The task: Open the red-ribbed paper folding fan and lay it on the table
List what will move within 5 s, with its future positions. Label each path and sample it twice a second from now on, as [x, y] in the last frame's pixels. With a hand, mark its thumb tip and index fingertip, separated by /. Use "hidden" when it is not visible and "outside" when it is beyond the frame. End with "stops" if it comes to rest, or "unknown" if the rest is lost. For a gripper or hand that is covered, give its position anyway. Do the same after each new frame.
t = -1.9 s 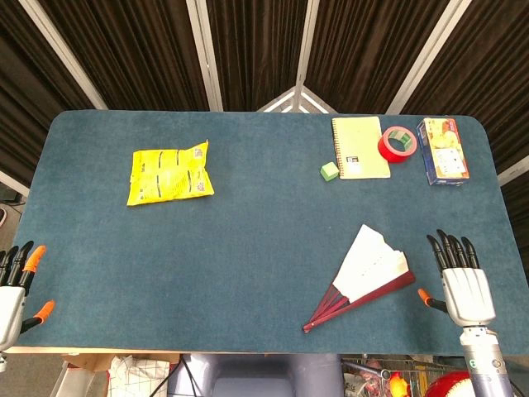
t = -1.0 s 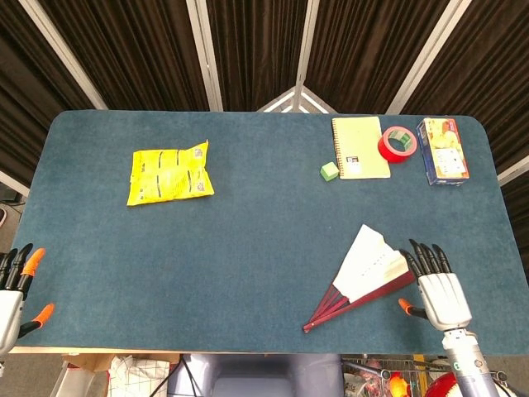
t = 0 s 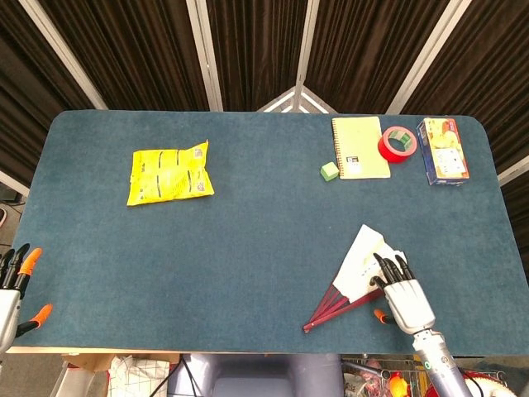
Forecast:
red-ribbed paper folding fan: [364, 275] [364, 275] [364, 275] [364, 275] [366, 272] [368, 270] [368, 264] [361, 248] [335, 229] [287, 239] [241, 264]
left robot hand: [50, 305]/[40, 249] [50, 306]/[39, 249] [48, 305]/[37, 248] [49, 305]/[38, 248] [51, 306]/[40, 249] [53, 306]/[43, 250] [55, 306]/[46, 250] [72, 299]/[69, 244] [89, 295]/[93, 241] [109, 283]/[108, 227] [136, 285]/[139, 223]
right robot hand: [375, 310]/[372, 282] [369, 309]/[367, 284] [365, 304]/[365, 289] [364, 303]/[364, 291] [367, 296]/[365, 281] [368, 291]/[367, 280] [367, 277]/[368, 268] [359, 255]/[362, 247] [336, 237]/[339, 228] [292, 247]/[293, 237] [244, 271]/[244, 262]

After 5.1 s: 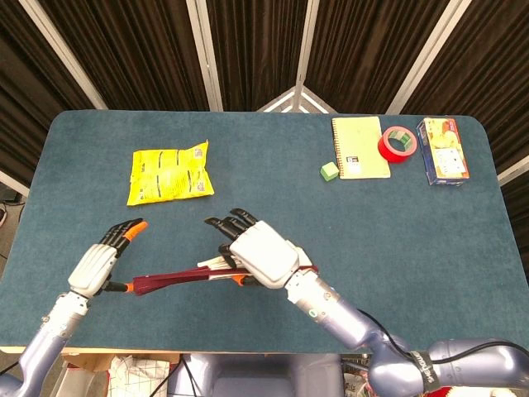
red-ribbed paper folding fan: [231, 270] [208, 285] [198, 294] [202, 295] [223, 265] [238, 257] [222, 281] [206, 296] [207, 293] [218, 273] [239, 243]
left robot hand: [142, 286]/[146, 223] [179, 295]/[185, 242] [190, 296]/[198, 258] [192, 291]/[198, 271] [174, 270]/[174, 264] [185, 272]/[183, 237] [206, 288]/[210, 232] [211, 290]/[220, 252] [202, 287]/[206, 275] [178, 273]/[180, 266] [162, 261]/[160, 252]
right robot hand: [234, 276]/[234, 267] [210, 293]/[211, 283] [203, 302]/[203, 292] [207, 304]/[207, 294] [235, 276]/[238, 266] [247, 268]/[252, 258] [229, 290]/[232, 280] [212, 307]/[215, 297] [215, 304]/[217, 294] [235, 285]/[238, 275] [275, 253]/[277, 243]

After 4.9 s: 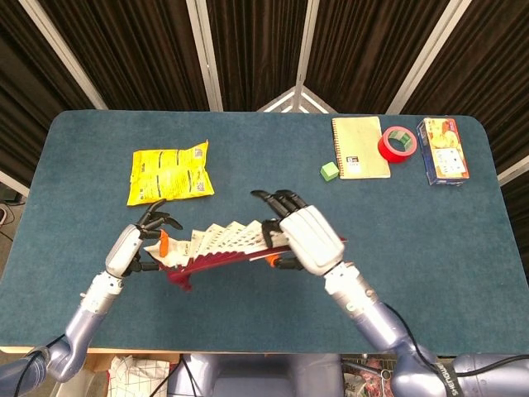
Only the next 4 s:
red-ribbed paper folding fan: [236, 248] [250, 224] [256, 220] [268, 234] [306, 223] [313, 227] [309, 232] stops
left robot hand: [164, 264]/[163, 255] [152, 251]/[149, 241] [152, 245]/[153, 228] [161, 247]/[175, 206] [163, 243]/[175, 207] [160, 254]/[171, 218] [124, 270]/[127, 228] [74, 283]/[69, 235] [45, 291]/[36, 241]
right robot hand: [267, 257]/[269, 247] [307, 235]/[309, 225] [321, 237]/[320, 219] [334, 242]/[321, 195] [358, 226]/[355, 184] [369, 210]/[372, 164] [360, 228]/[359, 178] [391, 262]/[391, 214] [427, 282]/[432, 236]

